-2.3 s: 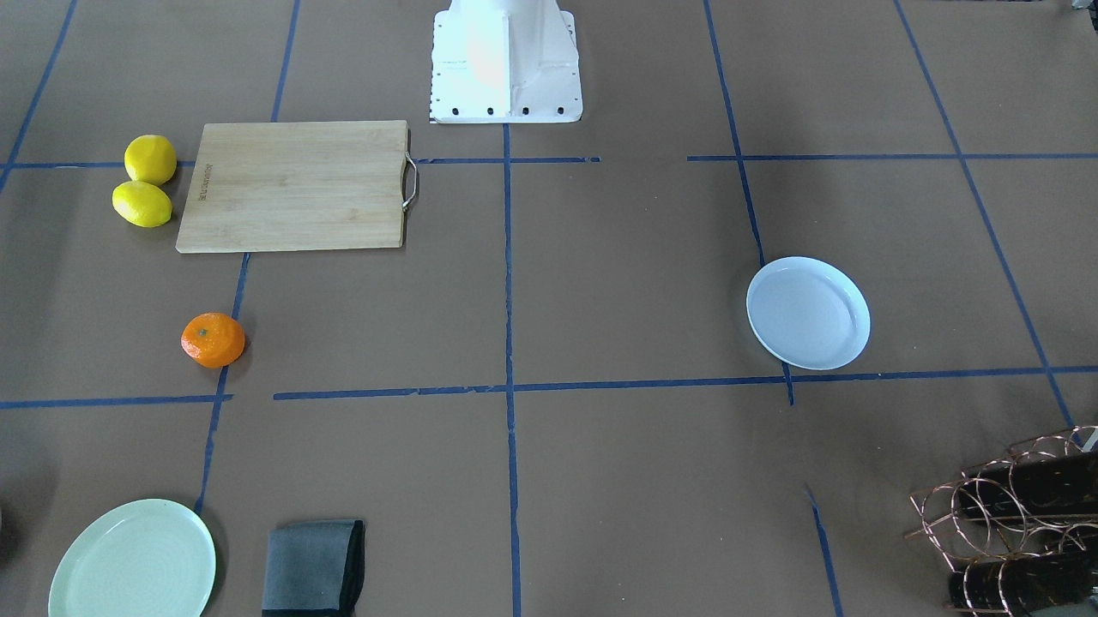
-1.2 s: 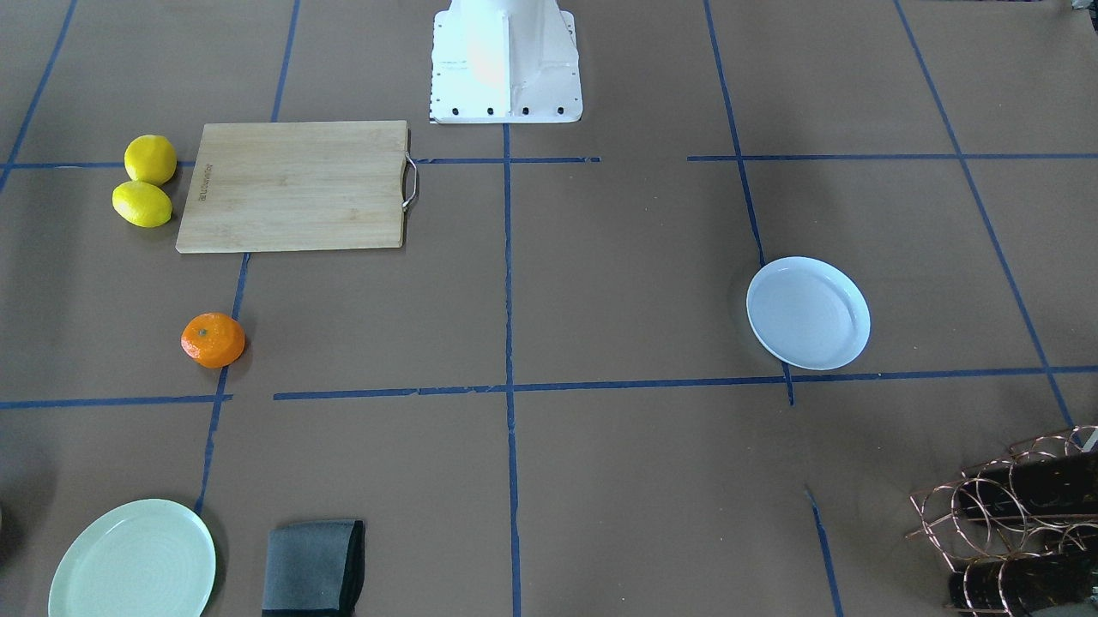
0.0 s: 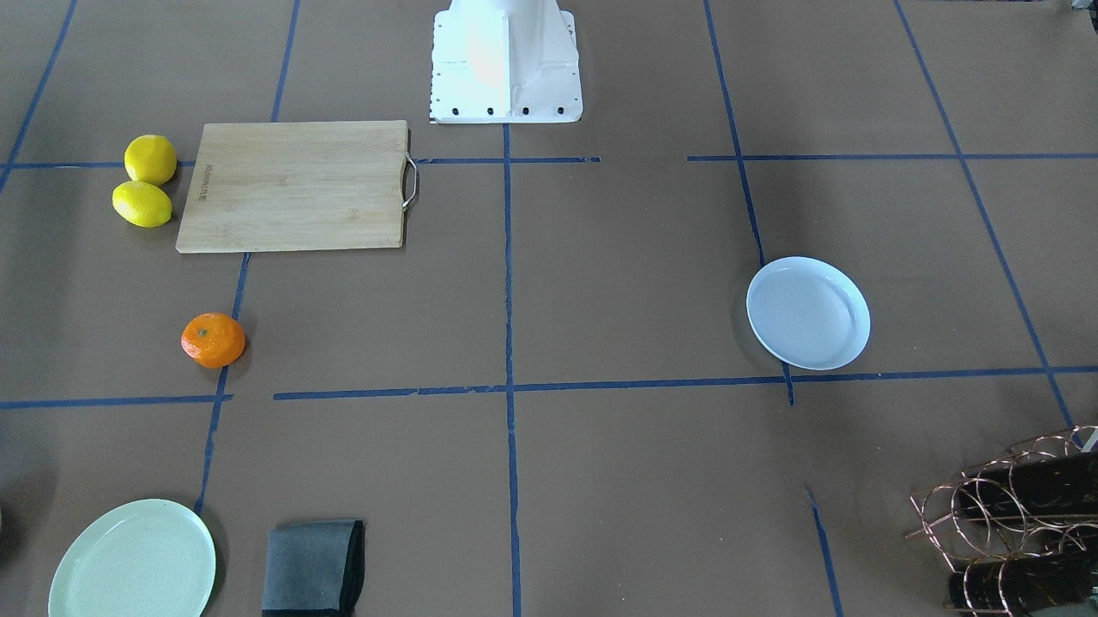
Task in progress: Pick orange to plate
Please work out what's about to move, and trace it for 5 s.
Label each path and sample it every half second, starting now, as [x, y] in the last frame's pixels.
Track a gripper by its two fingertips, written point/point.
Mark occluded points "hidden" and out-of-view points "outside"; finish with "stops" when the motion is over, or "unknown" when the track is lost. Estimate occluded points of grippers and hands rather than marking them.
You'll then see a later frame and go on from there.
pale blue plate: [808, 314] [808, 314] [808, 314] [808, 314] [807, 314] [805, 314] [781, 314] [701, 317] [621, 320] [559, 321] [536, 319]
robot's left gripper: outside outside [1044, 288]/[986, 279] [932, 299]/[888, 300] [899, 303]/[857, 304] [872, 307]/[838, 308] [849, 309]/[847, 309] [820, 298]/[818, 298] [727, 322]/[726, 322] [596, 322]/[595, 322] [570, 316]/[568, 316]

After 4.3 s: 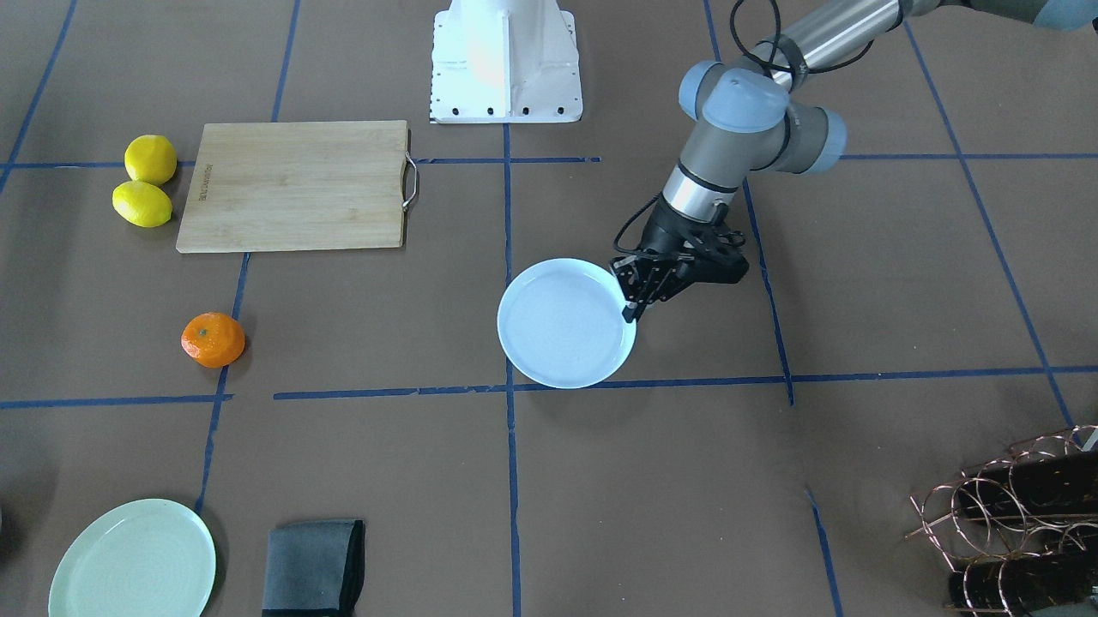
pale blue plate: [566, 322] [543, 319] [520, 317] [510, 315] stops
robot's left gripper: [627, 325]/[626, 325] [572, 317]/[570, 317] [573, 314]/[562, 314] [623, 312]/[568, 307] [800, 307]/[730, 294] [1069, 281]/[993, 266] outside outside stops
robot's right gripper: outside outside outside outside outside outside outside [161, 298]/[84, 319] [238, 316]/[168, 333] [239, 326]/[171, 342] [242, 331]/[174, 345]

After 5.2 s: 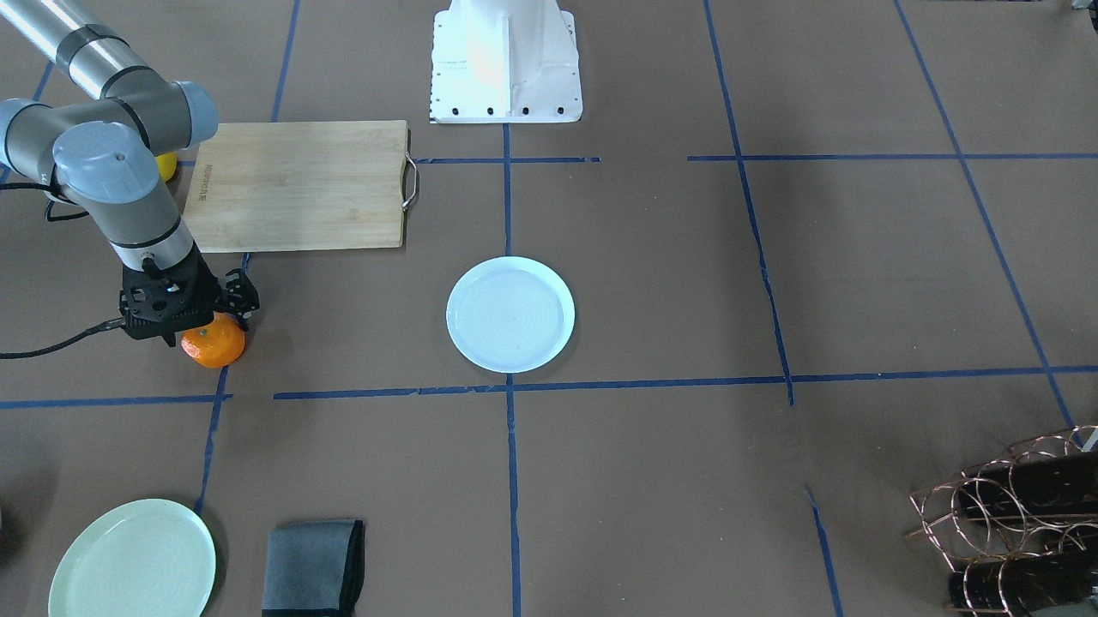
orange: [213, 339] [284, 338] [356, 337] [413, 332] [460, 324] [506, 317] stops
robot's right gripper: [244, 331]/[177, 345] [256, 341]/[202, 353] [341, 339]/[288, 352] [495, 338]/[443, 343] [539, 326]/[490, 329] [545, 318]/[486, 321] [523, 325]/[457, 331] [356, 344]/[276, 369] [56, 333]/outside outside outside

